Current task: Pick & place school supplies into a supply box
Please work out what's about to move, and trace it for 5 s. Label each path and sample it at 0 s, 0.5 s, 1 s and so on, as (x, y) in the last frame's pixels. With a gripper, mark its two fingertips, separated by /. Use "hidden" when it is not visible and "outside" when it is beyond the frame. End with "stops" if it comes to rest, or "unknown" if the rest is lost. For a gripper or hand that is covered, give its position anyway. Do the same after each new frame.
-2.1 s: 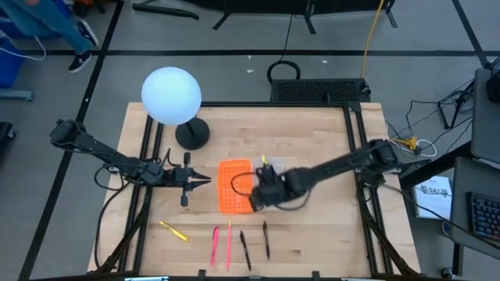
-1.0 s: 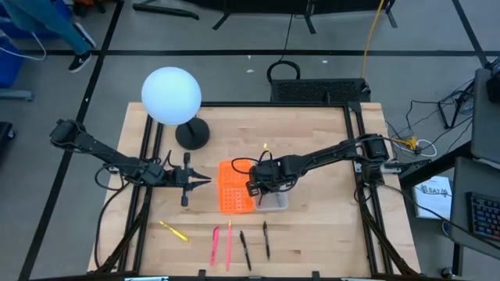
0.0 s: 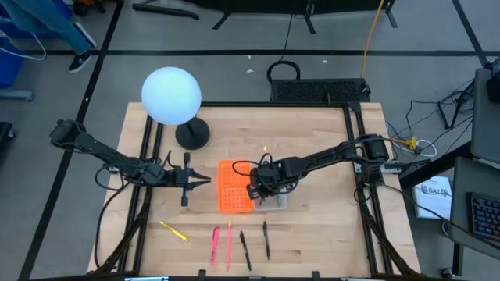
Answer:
yellow pen: (174, 231) (174, 231) (174, 231) (174, 231) (174, 231) (174, 231) (174, 231) (174, 231) (177, 231) (190, 233) (237, 212)
robot's left gripper: (211, 179)/(211, 181) (211, 179)/(211, 181) (211, 181)/(211, 183) (211, 182)/(210, 184) (190, 188)/(190, 188) (169, 204)/(169, 206) (164, 218)/(161, 227) (168, 222)/(163, 232) (171, 225)/(169, 229) (179, 232)/(178, 233) (232, 221)/(232, 222)
robot's right gripper: (260, 196)/(262, 195) (259, 191)/(264, 189) (263, 177)/(265, 172) (264, 188)/(264, 187) (286, 186)/(286, 186) (300, 189)/(300, 189) stops

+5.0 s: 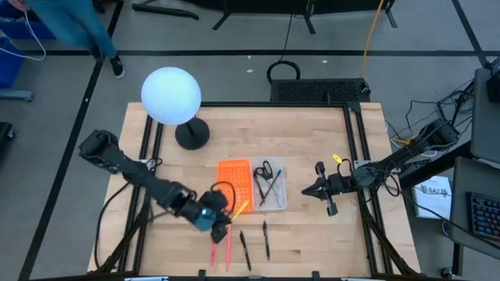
yellow pen: (237, 212) (259, 201) (273, 193) (260, 187) (262, 178) (266, 185) stops
robot's left gripper: (232, 221)/(232, 222) (258, 208)/(259, 209) (272, 200)/(272, 200) (259, 192)/(260, 192) (259, 184)/(259, 184) (268, 192)/(269, 192) (261, 191)/(262, 191) (261, 189)/(262, 189) (261, 186)/(262, 186) (265, 188)/(268, 188) (280, 174)/(283, 176)
robot's right gripper: (300, 192)/(300, 192) (302, 190)/(302, 190) (302, 190)/(302, 190) (302, 190)/(302, 190) (301, 191)/(301, 191) (310, 196)/(310, 196) (317, 200)/(317, 200) (327, 215)/(327, 215) (325, 211)/(325, 211) stops

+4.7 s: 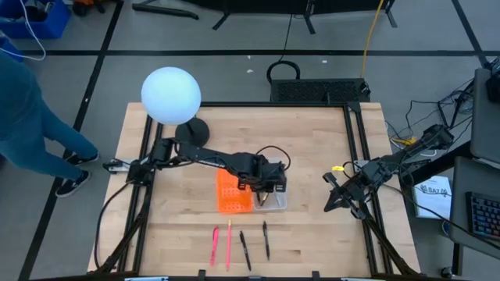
robot's left gripper: (267, 189)/(271, 190) (257, 159)/(258, 160) (237, 175)/(237, 175) (216, 179)/(216, 179) (204, 176)/(204, 176) (205, 159)/(205, 159) (205, 158)/(205, 161) (206, 161)/(206, 164) (206, 155)/(206, 157) stops
robot's right gripper: (325, 211)/(325, 211) (325, 211)/(325, 211) (325, 211)/(325, 211) (319, 200)/(319, 200) (311, 185)/(311, 185) (284, 197)/(284, 197) (260, 253)/(260, 253) (260, 242)/(261, 241) (264, 239)/(272, 237) (265, 246)/(273, 243) (281, 239)/(283, 238)

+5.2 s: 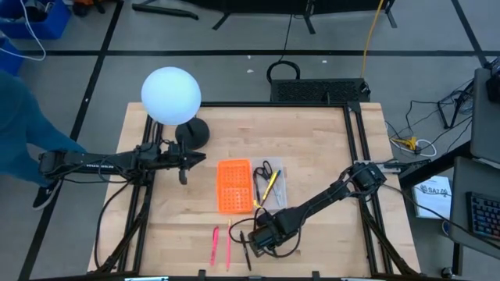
pink pen: (214, 246) (213, 246) (205, 251) (201, 254) stops
black pen: hidden (221, 239) (210, 244) (202, 248) stops
robot's left gripper: (206, 155)/(206, 157) (206, 155)/(206, 157) (206, 157)/(206, 159) (206, 157)/(206, 159) (206, 162)/(206, 164) (206, 161)/(206, 163) (206, 165)/(206, 167) (202, 187)/(202, 189) (207, 213)/(207, 215) (200, 253)/(199, 256) (201, 258)/(200, 261)
robot's right gripper: (281, 239)/(282, 239) (265, 234)/(265, 234) (257, 214)/(257, 214) (256, 230)/(256, 230) (270, 204)/(270, 204) (279, 183)/(279, 183) (299, 165)/(299, 165) (300, 170)/(300, 170) (302, 177)/(302, 177) (304, 175)/(304, 175) (306, 176)/(306, 176)

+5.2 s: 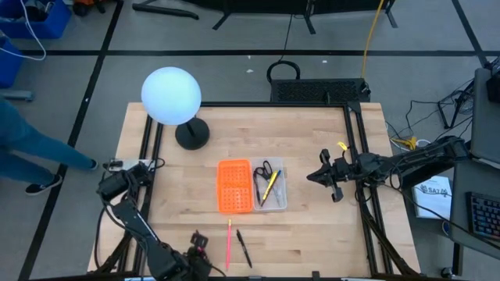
robot's left gripper: (203, 258)/(202, 262) (201, 253)/(197, 258) (202, 249)/(198, 253) (205, 250)/(200, 254) (203, 251)/(199, 256) (201, 253)/(199, 255) (202, 250)/(200, 252) (203, 247)/(201, 248) (203, 243)/(199, 247) (196, 244)/(194, 246) (198, 243)/(196, 245)

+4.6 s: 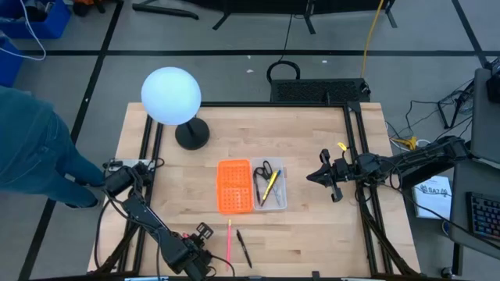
pink pen: (196, 248) (197, 248) (225, 221) (258, 187) (266, 186) (262, 184) stops
robot's left gripper: (196, 244)/(194, 246) (199, 244)/(197, 246) (225, 214)/(223, 215) (263, 183)/(261, 183) (265, 179)/(263, 180) (260, 177)/(258, 178) (261, 180)/(256, 181) (264, 178)/(258, 178) (250, 186)/(250, 190) (231, 229)/(230, 230) (203, 242)/(202, 244)

